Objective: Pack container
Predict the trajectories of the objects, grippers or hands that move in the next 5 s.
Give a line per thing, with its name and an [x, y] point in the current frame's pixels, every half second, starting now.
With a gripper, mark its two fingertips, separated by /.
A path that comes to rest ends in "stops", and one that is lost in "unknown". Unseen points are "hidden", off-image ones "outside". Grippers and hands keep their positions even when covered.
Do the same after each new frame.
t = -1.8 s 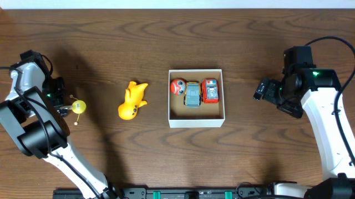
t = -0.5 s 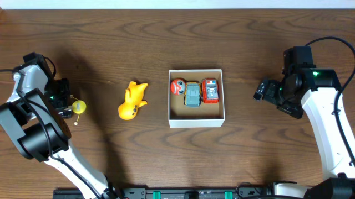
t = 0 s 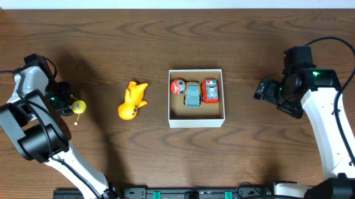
yellow rattle drum: [78, 107] [78, 107] [78, 108] [79, 109] hidden hidden hidden [189, 111] [190, 116] stops
robot's left gripper: [70, 115]/[69, 100] [70, 113]/[70, 107] [71, 111]/[71, 110] [71, 111]/[72, 110] [73, 75]/[74, 73] [150, 68]/[152, 69] [195, 95]/[197, 96] [197, 101]/[198, 104] [190, 98]/[197, 109] [136, 66]/[153, 78] [110, 83]/[128, 85]

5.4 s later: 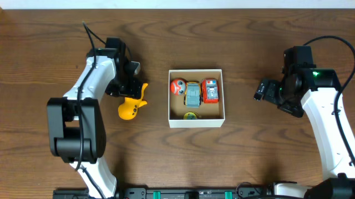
orange rubber animal toy: [133, 101] [153, 103] [174, 104] [191, 106] [194, 107] [195, 107] [196, 108] [202, 114] [215, 128] stops
white cardboard box: [196, 98] [196, 98] [196, 98] [196, 98] [196, 98] [196, 98] [196, 98] [200, 103] [211, 116] stops
red patterned ball: [178, 86] hidden hidden hidden hidden hidden hidden hidden [190, 111] hidden hidden
grey and yellow toy truck: [192, 94] hidden hidden hidden hidden hidden hidden hidden [205, 111] hidden hidden
red toy fire truck: [210, 91] [210, 91] [210, 91] [210, 91] [210, 91] [210, 91] [210, 91] [214, 95] [222, 106] stops
robot's left gripper: [123, 95]/[139, 97] [128, 97]/[135, 98] [157, 79]/[160, 81] [195, 102]/[196, 103] [192, 98]/[200, 110] [188, 83]/[198, 99] [193, 88]/[194, 89] [200, 110]/[200, 110] [202, 114]/[202, 114] [204, 107]/[205, 108] [221, 127]/[221, 127]

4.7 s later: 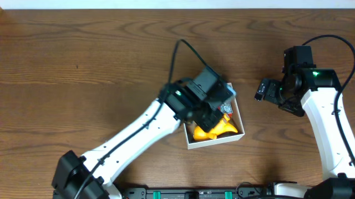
orange rubber animal toy: [215, 128] [212, 128] [206, 128] [205, 128] stops
red toy fire truck: [222, 106] hidden hidden hidden [216, 103] stops
robot's left gripper: [215, 120]/[215, 120] [221, 127]/[222, 127] [221, 133]/[222, 133] [217, 131]/[217, 131] [193, 109]/[194, 110] [107, 62]/[136, 64] [73, 64]/[104, 60] [73, 86]/[108, 84] [74, 115]/[111, 115] [77, 120]/[112, 119] [80, 128]/[115, 127]
robot's right gripper: [260, 96]/[288, 107] [260, 96]/[288, 107] [260, 96]/[288, 107] [260, 96]/[288, 108] [260, 94]/[288, 106] [260, 70]/[289, 76] [264, 62]/[294, 65] [281, 86]/[316, 93] [279, 111]/[312, 121] [275, 126]/[307, 135] [277, 118]/[309, 127]

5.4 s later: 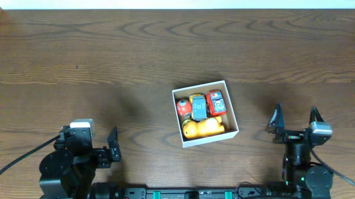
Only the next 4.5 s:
robot's left gripper: [81, 130]/[115, 129] [81, 130]/[115, 128] [81, 130]/[115, 129] [81, 130]/[115, 129] [82, 132]/[116, 131] [84, 112]/[117, 112] [87, 110]/[118, 110] [89, 112]/[120, 112] stops
robot's right gripper: [278, 103]/[312, 106] [261, 110]/[291, 111] stops

